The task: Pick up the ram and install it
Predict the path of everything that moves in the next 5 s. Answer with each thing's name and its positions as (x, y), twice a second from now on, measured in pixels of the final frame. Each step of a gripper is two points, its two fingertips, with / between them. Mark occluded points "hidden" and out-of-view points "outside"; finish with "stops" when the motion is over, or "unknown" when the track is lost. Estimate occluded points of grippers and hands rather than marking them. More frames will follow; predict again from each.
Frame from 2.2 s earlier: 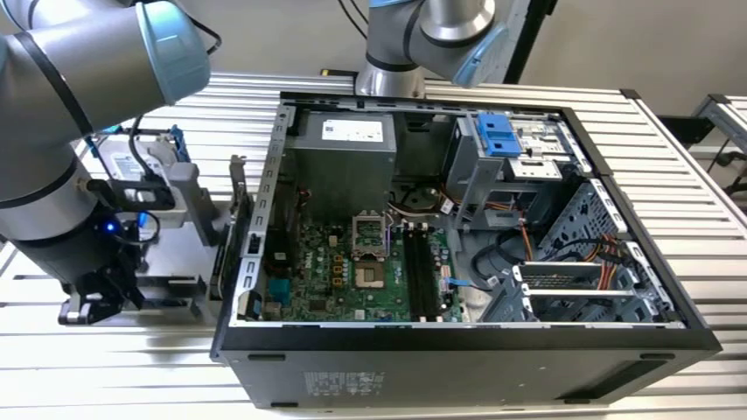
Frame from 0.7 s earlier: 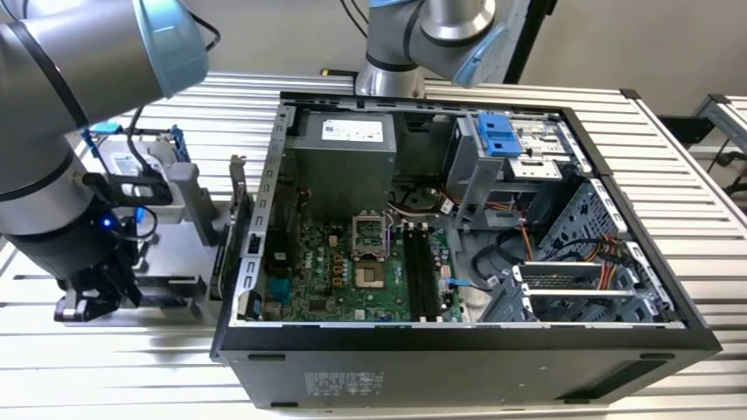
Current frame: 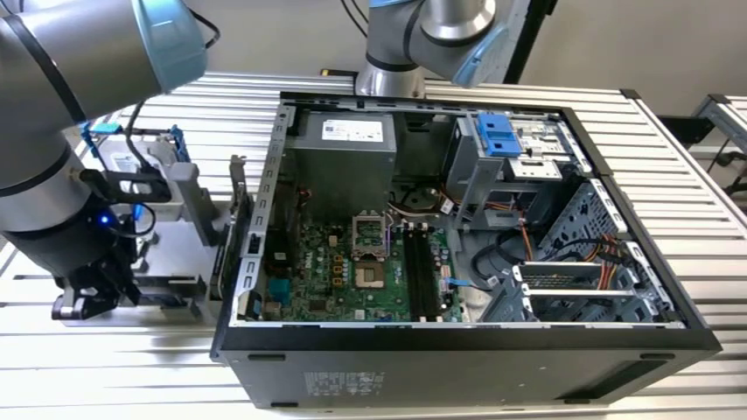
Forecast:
RAM stick: (123, 299) (121, 297) (119, 295) (118, 294) (117, 292) (115, 290) (114, 288) (112, 287) (110, 285) stops
gripper: (129, 301)/(129, 301) (128, 299)/(128, 299) (126, 297)/(126, 297) (125, 295)/(125, 295) (123, 293)/(123, 293) (121, 291)/(121, 291) (120, 289)/(120, 289) (118, 287)/(118, 287) (116, 285)/(116, 285) stops

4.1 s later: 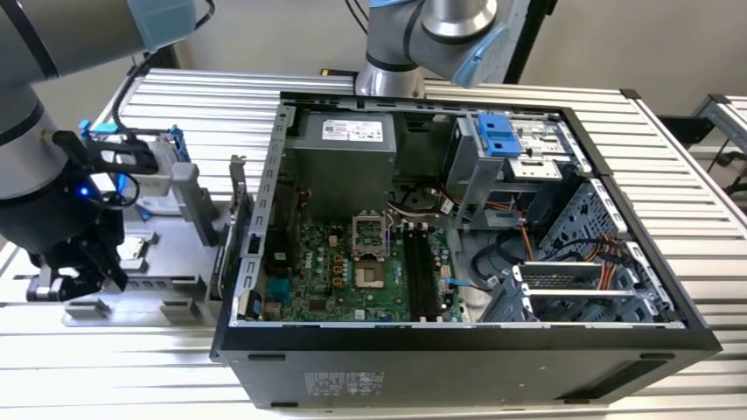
RAM stick: (110, 285) (108, 283) (107, 282) (106, 281) (105, 280) (103, 278) (102, 275) (100, 273) (99, 271) stops
gripper: (116, 285)/(116, 285) (115, 283)/(115, 283) (114, 282)/(114, 282) (113, 281)/(113, 281) (112, 280)/(112, 280) (110, 278)/(110, 278) (109, 276)/(109, 276) (107, 274)/(107, 274) (105, 272)/(105, 272) (103, 270)/(103, 270) (102, 267)/(102, 267)

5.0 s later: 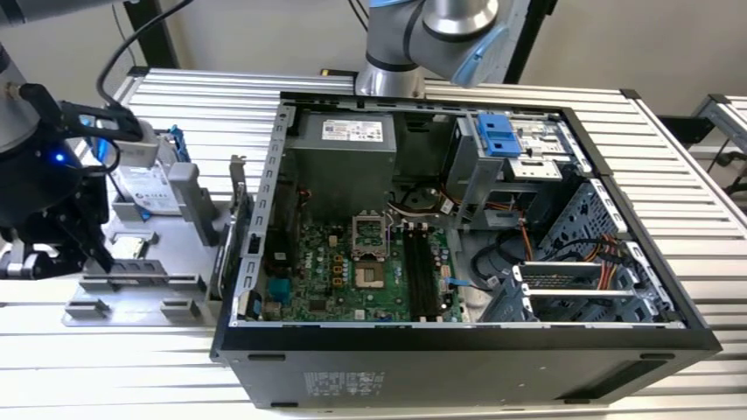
RAM stick: (96, 266) (94, 264) (93, 262) (91, 260) (90, 258) (89, 257) (88, 255) (87, 254) stops
gripper: (102, 267)/(102, 267) (99, 265)/(99, 265) (97, 262)/(97, 262) (95, 260)/(95, 260) (94, 257)/(94, 257) (92, 256)/(92, 256) (91, 255)/(91, 255) (90, 253)/(90, 253) (89, 252)/(89, 252) stops

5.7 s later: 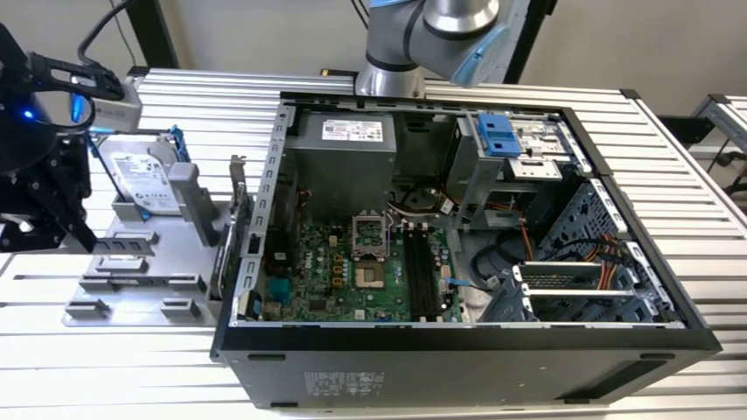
RAM stick: (82, 246) (80, 244) (79, 242) (77, 240) (75, 237) (73, 235) (71, 230) (69, 226) (66, 223) (64, 219) (61, 215)
gripper: (84, 246)/(84, 246) (82, 244)/(82, 244) (81, 242)/(81, 242) (79, 239)/(79, 239) (77, 237)/(77, 237) (75, 234)/(75, 234) (72, 230)/(72, 230) (70, 225)/(70, 225) (69, 221)/(69, 221) (66, 217)/(66, 217) (63, 213)/(63, 213)

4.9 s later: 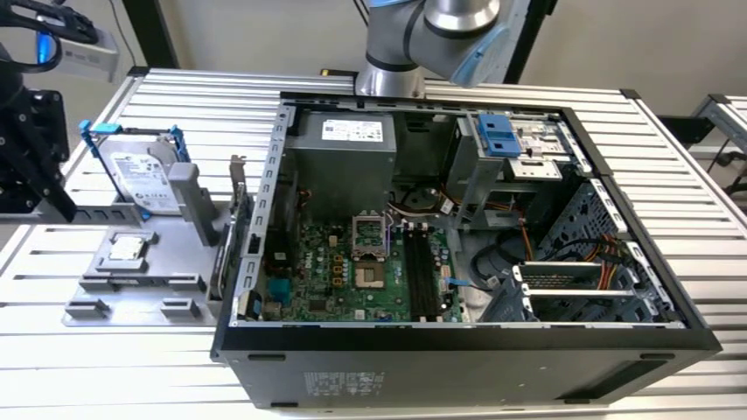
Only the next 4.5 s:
RAM stick: (62, 216) (59, 212) (56, 207) (53, 201) (51, 199) (52, 199) (55, 199) stops
gripper: (64, 214)/(64, 214) (61, 210)/(61, 210) (57, 205)/(57, 205) (52, 200)/(52, 200) (51, 199)/(51, 199) (52, 199)/(52, 199) (57, 199)/(57, 199) stops

